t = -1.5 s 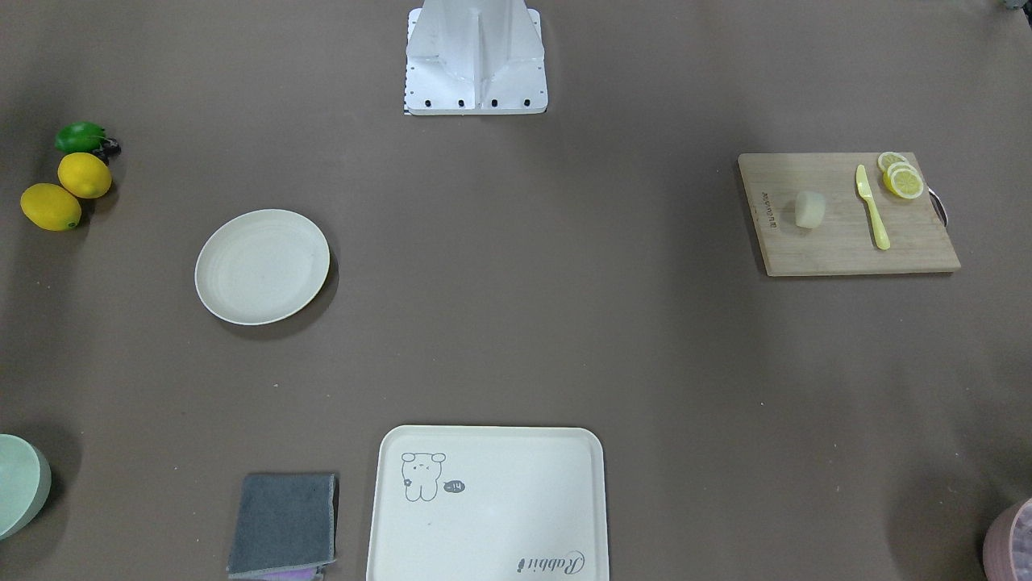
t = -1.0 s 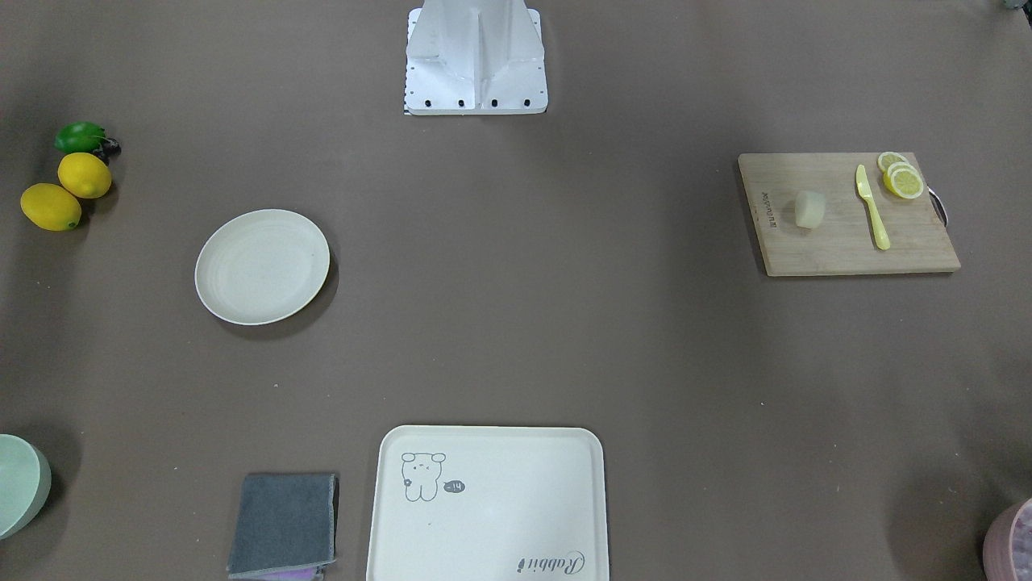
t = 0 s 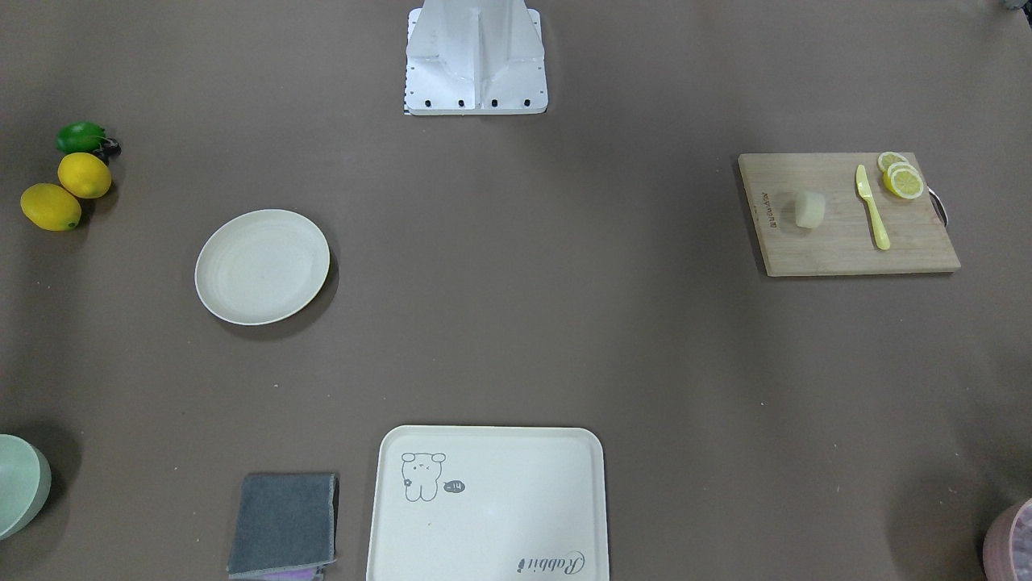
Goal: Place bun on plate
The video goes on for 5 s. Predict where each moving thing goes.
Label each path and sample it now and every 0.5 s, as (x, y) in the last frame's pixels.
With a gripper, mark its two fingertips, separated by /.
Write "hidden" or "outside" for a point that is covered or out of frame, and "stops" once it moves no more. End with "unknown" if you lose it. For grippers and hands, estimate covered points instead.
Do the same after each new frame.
round cream plate: (263, 266) (263, 266) (263, 266) (263, 266) (263, 266) (266, 266) (280, 260) (324, 251) (403, 245) (483, 239) (533, 238)
robot's left gripper: outside outside outside outside outside outside/(1030, 231) stops
robot's right gripper: outside outside outside (112, 238)/(52, 250) (213, 254)/(164, 263) (223, 259)/(190, 263) (220, 261)/(218, 261) (259, 253)/(257, 254) (372, 250)/(370, 250) (454, 223)/(452, 222) (481, 226)/(478, 226)

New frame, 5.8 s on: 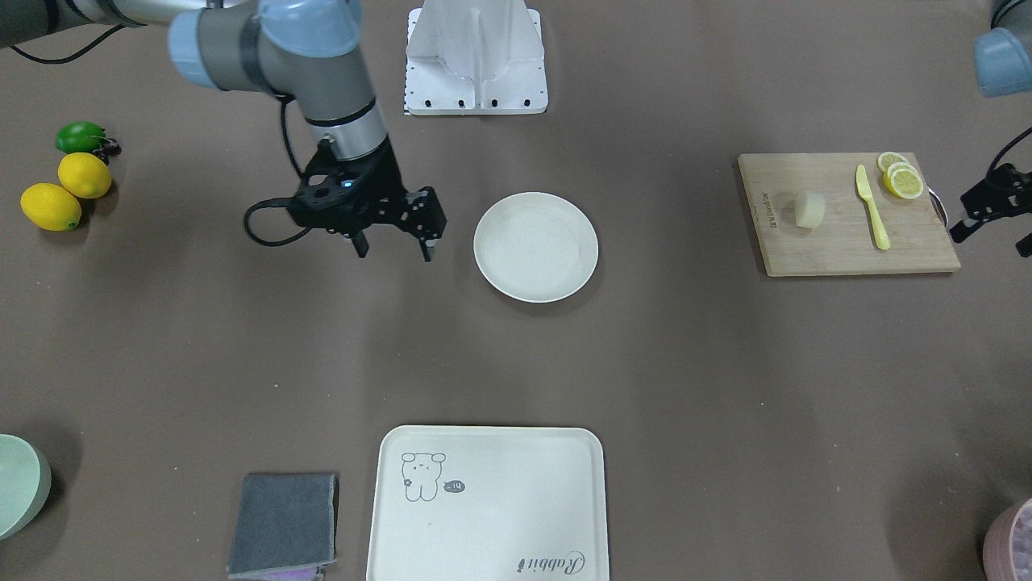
small pale bun: (810, 208) (810, 208) (810, 208) (810, 208) (805, 208) (791, 207) (775, 205) (649, 229) (593, 240) (549, 248) (523, 254)
robot's left gripper: (1015, 252)/(954, 238) (928, 230)/(878, 220) (859, 226)/(812, 216) (826, 225)/(781, 216) (810, 224)/(781, 217) (796, 220)/(792, 219) (770, 220)/(765, 219) (651, 247)/(646, 245) (541, 265)/(536, 264) (525, 266)/(511, 263) (540, 259)/(493, 246)
robot's right gripper: (424, 258)/(363, 256) (197, 285)/(124, 290) outside outside outside outside outside outside outside outside outside

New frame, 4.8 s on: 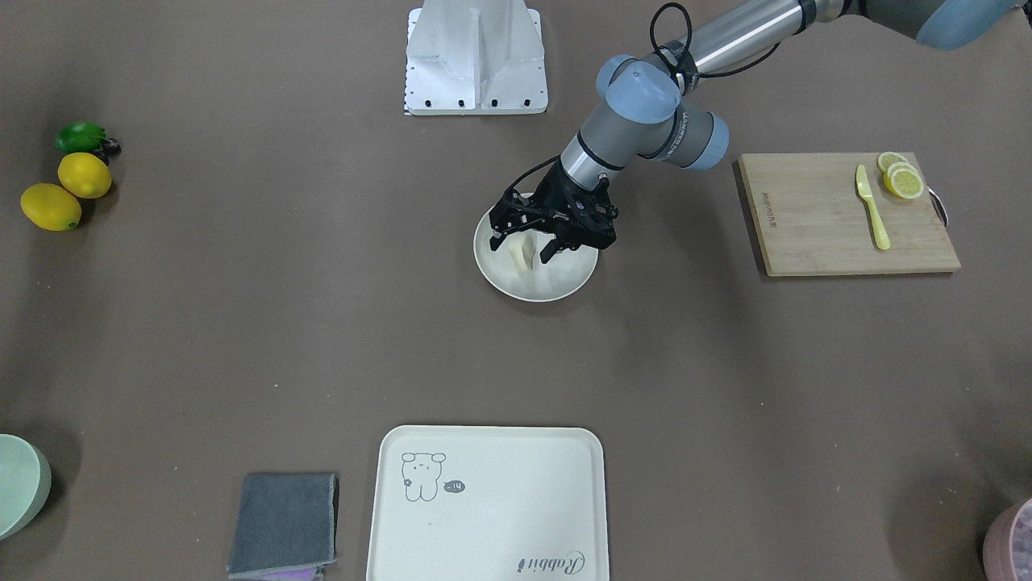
robot's left gripper: (536, 262)/(497, 251) (559, 262)/(511, 250) (701, 269)/(642, 264) (956, 276)/(878, 271) outside outside outside outside outside stops

